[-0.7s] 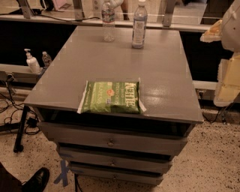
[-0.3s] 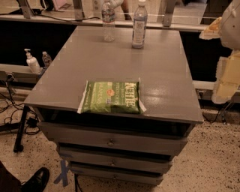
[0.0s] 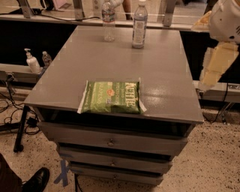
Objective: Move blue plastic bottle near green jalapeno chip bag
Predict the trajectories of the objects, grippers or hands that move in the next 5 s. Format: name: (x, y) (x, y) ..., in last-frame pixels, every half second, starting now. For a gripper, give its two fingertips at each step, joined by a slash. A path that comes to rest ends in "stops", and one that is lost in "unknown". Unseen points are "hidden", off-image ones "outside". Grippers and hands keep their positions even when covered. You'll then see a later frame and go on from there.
robot gripper with yellow fingers: (204, 88)/(192, 29) (182, 70)/(183, 19) (168, 59)/(174, 16) (158, 52)/(166, 17) (147, 45)/(158, 19) (139, 42)/(155, 17) (133, 38)/(151, 15) (131, 34)/(147, 14) (133, 30)/(143, 17) (134, 27)/(140, 19) (135, 26)/(141, 19)

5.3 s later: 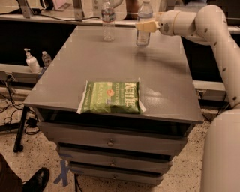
blue plastic bottle with white label: (144, 23) (148, 32) (151, 41) (153, 52) (152, 57) stops
robot gripper with yellow fingers: (136, 26)/(142, 20) (139, 35)/(145, 28) (143, 44)/(148, 36) (143, 55)/(150, 46) (142, 60)/(149, 50) (140, 63)/(148, 51) (139, 66)/(151, 50) (138, 68)/(153, 50) (139, 74)/(163, 48) (161, 69)/(189, 40) (182, 63)/(215, 32)

